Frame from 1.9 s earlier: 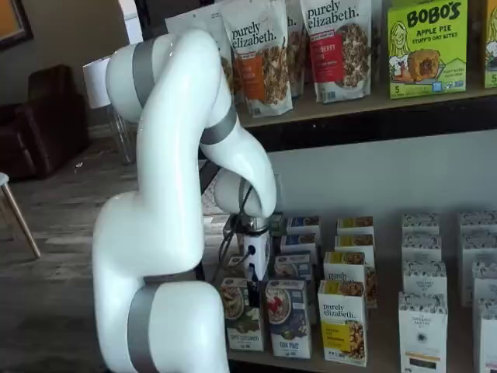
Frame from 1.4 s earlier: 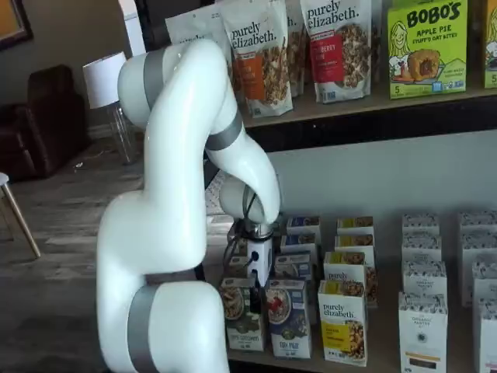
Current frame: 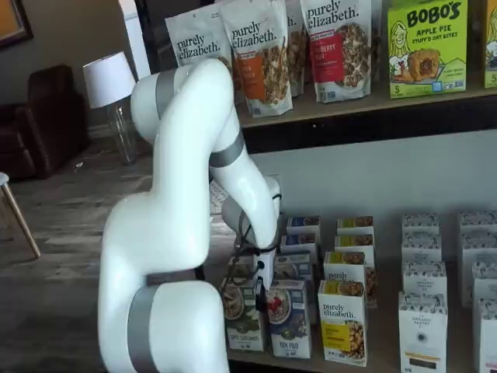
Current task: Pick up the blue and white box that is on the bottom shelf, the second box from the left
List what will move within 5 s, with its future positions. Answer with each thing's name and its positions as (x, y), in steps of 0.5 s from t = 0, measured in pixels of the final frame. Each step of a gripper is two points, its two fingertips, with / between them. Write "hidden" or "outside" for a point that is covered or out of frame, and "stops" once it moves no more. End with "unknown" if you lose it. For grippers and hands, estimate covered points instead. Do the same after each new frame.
gripper: (261, 308)/(268, 282) (266, 303)/(272, 277) (271, 299)/(277, 273) (275, 297)/(281, 271) (279, 297)/(284, 272) (282, 301)/(287, 278) (283, 306)/(288, 283) (282, 308)/(286, 286) (281, 308)/(284, 292) stops

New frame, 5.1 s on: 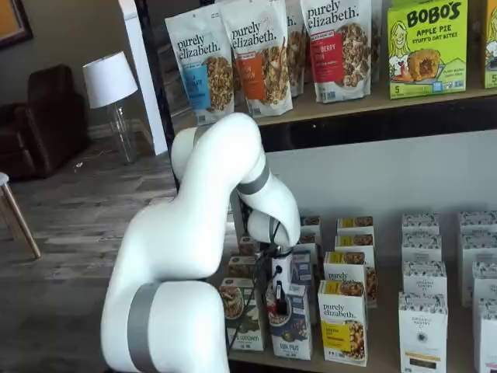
blue and white Flax Plus box: (290, 322) (290, 322) (290, 326) (287, 331) (283, 337) (280, 343) (278, 346) (277, 346) (276, 341) (272, 333) (267, 326)
gripper: (283, 309)/(286, 294) (283, 309)/(286, 297) (283, 311)/(285, 299) (279, 316)/(282, 304) (276, 324)/(279, 311) (273, 329)/(276, 316) (270, 332)/(273, 319) (270, 332)/(274, 318) (267, 326)/(270, 313) (262, 317)/(266, 303) (257, 308)/(261, 294)

